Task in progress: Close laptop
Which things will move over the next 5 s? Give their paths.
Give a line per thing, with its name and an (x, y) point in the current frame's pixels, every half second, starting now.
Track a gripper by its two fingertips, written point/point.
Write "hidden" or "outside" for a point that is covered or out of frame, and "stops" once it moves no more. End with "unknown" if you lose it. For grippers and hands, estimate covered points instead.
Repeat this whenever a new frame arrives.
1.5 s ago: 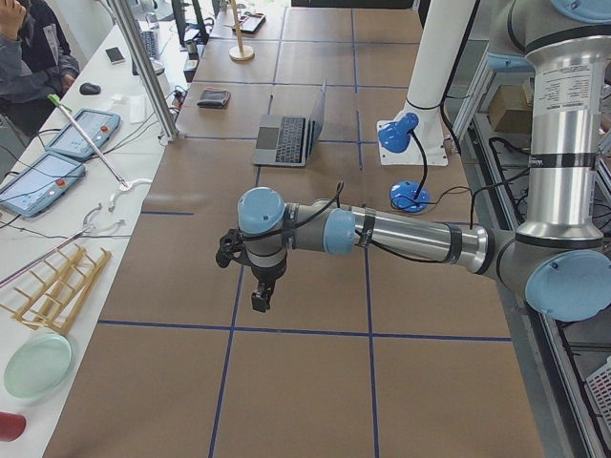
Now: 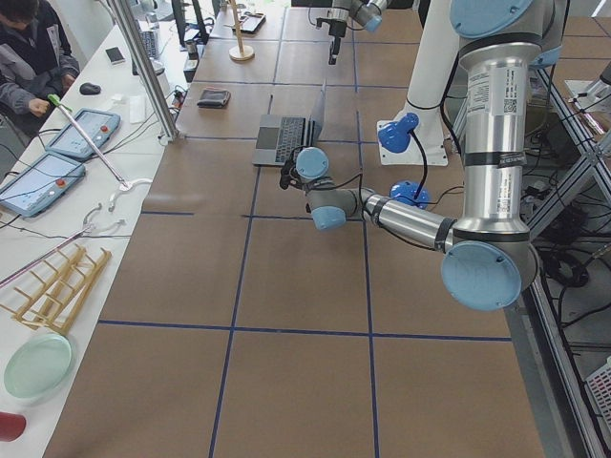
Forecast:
left gripper: (308, 212)/(309, 209) (320, 190)/(321, 187) (329, 172)/(330, 169) (329, 160)/(330, 157) (328, 153)/(329, 150) (327, 150)/(327, 147) (320, 149)/(321, 146) (314, 148)/(315, 145) (309, 147)/(310, 144) (302, 146)/(303, 143) (294, 147)/(295, 144)
right gripper: (330, 64)/(333, 64) (343, 78)/(346, 79) (347, 91)/(350, 92) (346, 97)/(348, 98) (339, 97)/(342, 98) (331, 95)/(334, 96) (323, 93)/(326, 94) (316, 90)/(319, 91) (310, 90)/(313, 91) (303, 90)/(306, 91) (294, 91)/(297, 92)

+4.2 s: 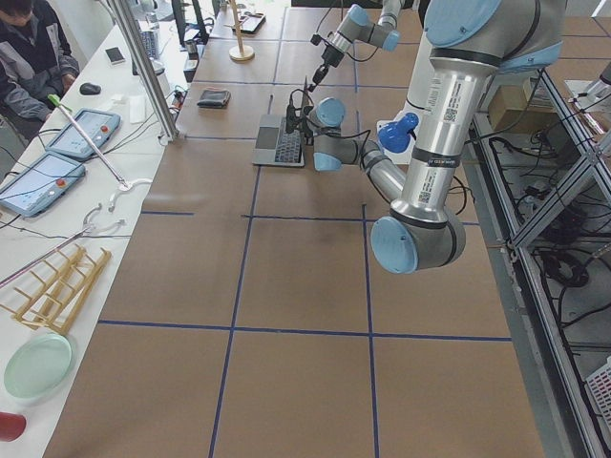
left gripper: (307, 146)/(308, 143) (299, 146)/(300, 143) (291, 150)/(292, 147) (282, 156)/(283, 153) (274, 162)/(275, 159) (272, 170)/(273, 167) (273, 179)/(274, 176) (270, 211)/(270, 208) (263, 253)/(258, 249) (267, 283)/(264, 279) (271, 313)/(271, 309)
right gripper: (308, 91)/(311, 92) (299, 90)/(302, 91) (291, 94)/(294, 95) (285, 102)/(287, 103) (278, 110)/(281, 111) (278, 108)/(281, 109) (279, 104)/(282, 105) (287, 78)/(290, 78) (294, 48)/(298, 48) (301, 35)/(304, 35) (307, 21)/(311, 21)

